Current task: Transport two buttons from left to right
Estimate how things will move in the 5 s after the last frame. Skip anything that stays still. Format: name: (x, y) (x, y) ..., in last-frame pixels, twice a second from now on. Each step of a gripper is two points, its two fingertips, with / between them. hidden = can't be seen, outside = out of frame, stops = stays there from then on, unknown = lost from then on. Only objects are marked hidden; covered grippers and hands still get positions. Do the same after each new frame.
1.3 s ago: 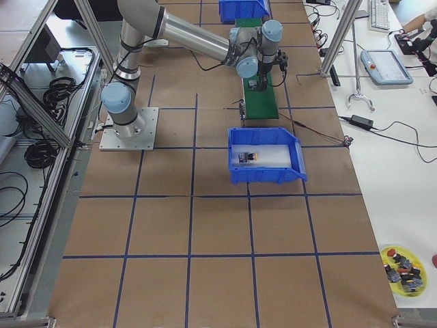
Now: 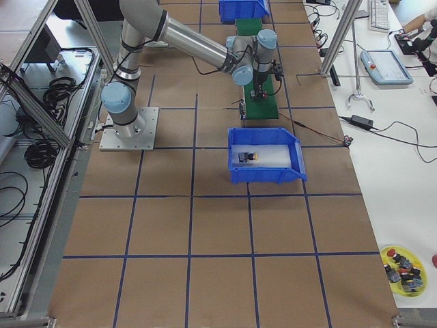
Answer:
red-capped push button: (259, 94) (266, 97) (274, 108) (282, 136) (283, 149) (280, 153) (277, 157) stops
robot's right gripper: (255, 95)/(256, 101) (262, 96)/(263, 101) (271, 106)/(272, 113) (281, 137)/(284, 145) (277, 151)/(279, 158) (273, 155)/(274, 163) (272, 155)/(274, 165) (274, 145)/(278, 163) (277, 112)/(281, 130) (272, 71)/(274, 89) (256, 43)/(256, 59)

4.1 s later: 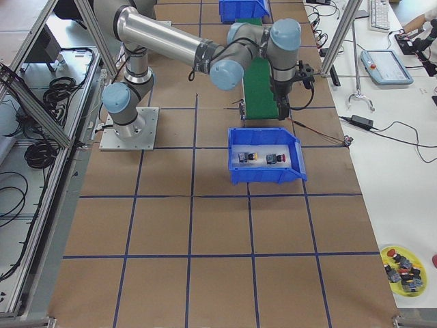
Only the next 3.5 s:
robot's right gripper: (277, 102)/(282, 120) (268, 65)/(270, 82) (252, 41)/(253, 57) (241, 42)/(240, 56) stops

